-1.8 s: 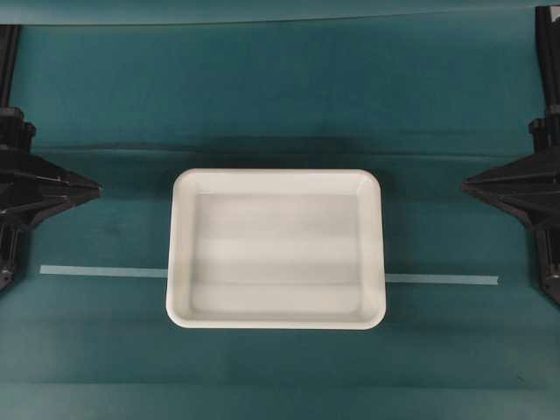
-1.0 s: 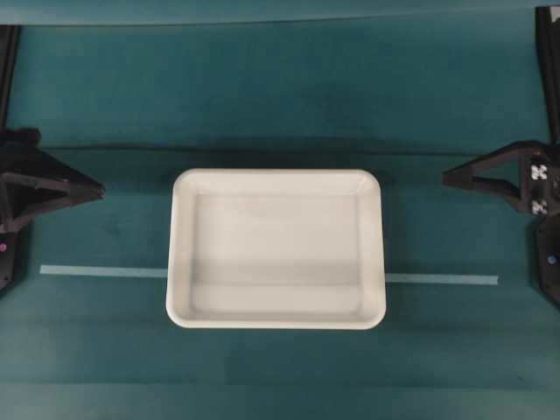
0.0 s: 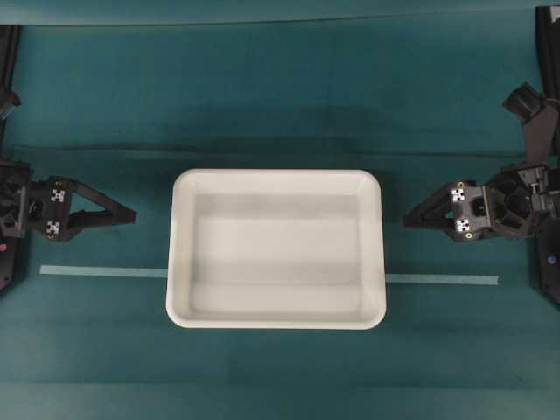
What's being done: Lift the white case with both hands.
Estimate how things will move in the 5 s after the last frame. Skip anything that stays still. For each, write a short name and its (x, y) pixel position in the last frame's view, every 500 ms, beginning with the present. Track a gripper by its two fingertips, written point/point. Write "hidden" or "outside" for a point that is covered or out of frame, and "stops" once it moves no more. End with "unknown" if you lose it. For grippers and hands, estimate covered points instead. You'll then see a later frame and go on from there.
robot's left gripper: (141, 216)/(148, 222) (136, 232)/(148, 239) (151, 245)/(165, 254) (165, 238)/(180, 246) (184, 239)/(201, 248) (183, 242)/(200, 252) (181, 243)/(197, 252) (185, 248)/(188, 250) (185, 247)/(188, 249) (192, 243)/(195, 244) (196, 241)/(200, 242)
robot's right gripper: (395, 219)/(419, 218) (386, 233)/(409, 236) (382, 232)/(405, 235) (372, 229)/(395, 233) (363, 228)/(385, 232) (352, 230)/(375, 234) (361, 234)/(382, 240) (361, 241)/(365, 242) (361, 242)/(366, 244) (365, 244)/(370, 245) (375, 239)/(380, 241)

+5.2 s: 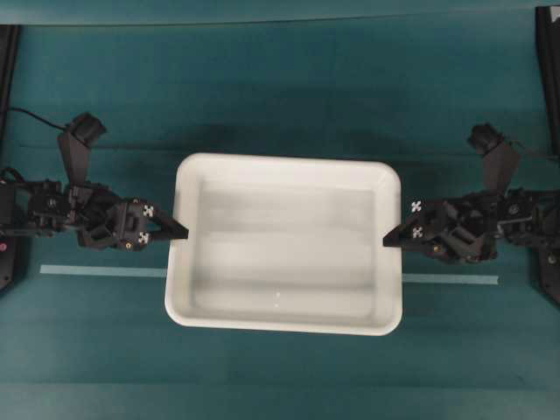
white rectangular case: (285, 244) (292, 231) (297, 220) (303, 208) (309, 185) (314, 167) (317, 163) (311, 174) (302, 197) (292, 219) (283, 232)
robot's left gripper: (195, 238)/(198, 238) (193, 226)/(196, 226) (190, 212)/(192, 212) (187, 199)/(189, 198) (179, 178)/(180, 176) (170, 161)/(171, 159) (169, 157)/(170, 155) (179, 173)/(180, 172) (186, 204)/(188, 204) (184, 222)/(187, 222) (177, 231)/(180, 231)
robot's right gripper: (379, 237)/(384, 239) (394, 224)/(399, 226) (407, 214)/(412, 217) (425, 202)/(429, 206) (442, 180)/(445, 185) (473, 141)/(473, 148) (475, 142)/(476, 149) (454, 167)/(457, 172) (424, 198)/(428, 201) (401, 221)/(406, 222) (383, 228)/(389, 229)

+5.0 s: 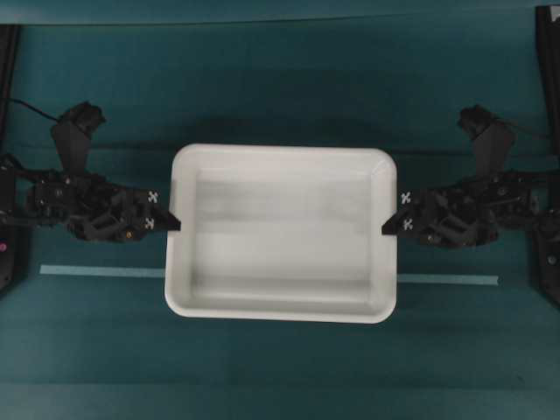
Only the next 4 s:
white rectangular case: (283, 233) (280, 240) (280, 242) (281, 242) (279, 242) (273, 241) stops
robot's left gripper: (177, 231)/(180, 231) (174, 239)/(177, 239) (177, 240)/(180, 240) (180, 238)/(187, 238) (151, 238)/(190, 239) (157, 220)/(187, 228) (154, 188)/(168, 220) (124, 154)/(123, 208) (88, 129)/(79, 197)
robot's right gripper: (383, 228)/(389, 229) (378, 234)/(385, 235) (376, 237)/(383, 238) (371, 236)/(403, 239) (366, 233)/(403, 237) (370, 227)/(403, 223) (383, 214)/(401, 186) (436, 200)/(439, 150) (479, 192)/(477, 133)

